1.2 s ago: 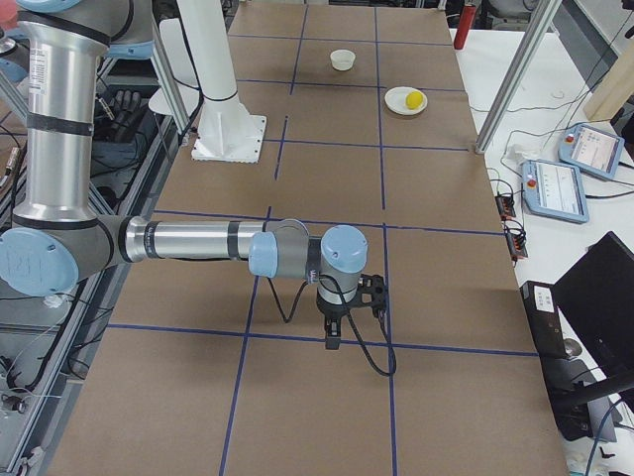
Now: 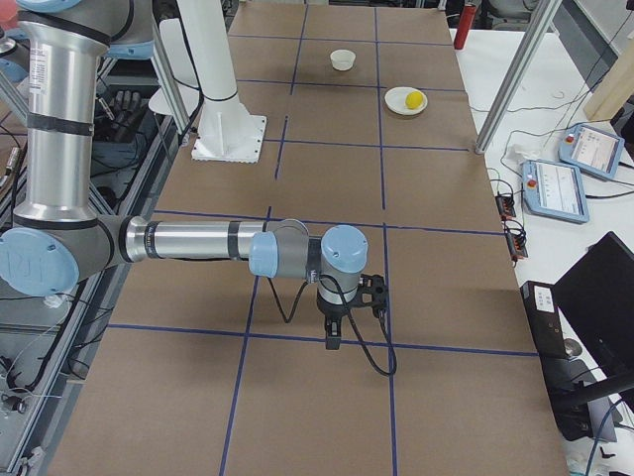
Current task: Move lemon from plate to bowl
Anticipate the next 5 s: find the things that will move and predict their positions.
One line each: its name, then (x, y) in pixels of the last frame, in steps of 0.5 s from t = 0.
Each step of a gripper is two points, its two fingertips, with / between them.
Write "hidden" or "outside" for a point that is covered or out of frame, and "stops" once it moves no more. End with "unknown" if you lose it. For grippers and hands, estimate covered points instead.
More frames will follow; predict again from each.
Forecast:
yellow lemon: (414, 99) (414, 99) (414, 99) (414, 99) (414, 99) (414, 100) (413, 100) (413, 89) (411, 75) (392, 38) (377, 29)
right gripper: outside outside (406, 43)/(403, 38) (415, 67)/(406, 61) (424, 91)/(410, 83) (423, 99)/(408, 92) (420, 105)/(406, 99) (419, 94)/(407, 88) (417, 81)/(407, 75) (392, 46)/(392, 40) (375, 38)/(377, 31)

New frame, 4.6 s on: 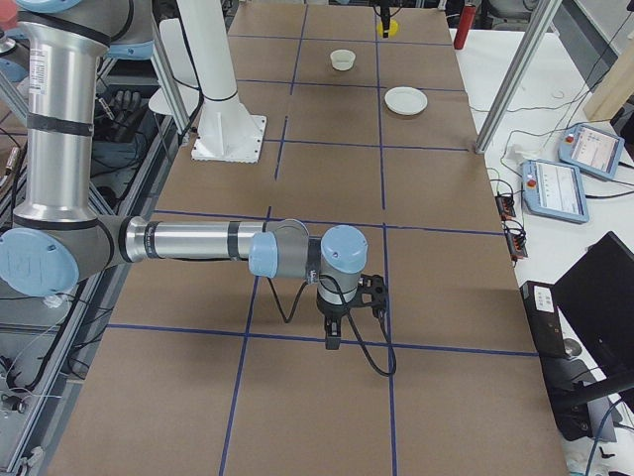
yellow lemon: (387, 28) (374, 30) (360, 32) (349, 36) (347, 43) (346, 51) (344, 56) stops
right gripper: (385, 37)/(387, 30) (372, 39)/(373, 32) (358, 41)/(359, 34) (347, 45)/(348, 38) (345, 51)/(346, 45) (344, 58)/(345, 52) (343, 60)/(344, 53) (343, 57)/(344, 49) outside outside outside

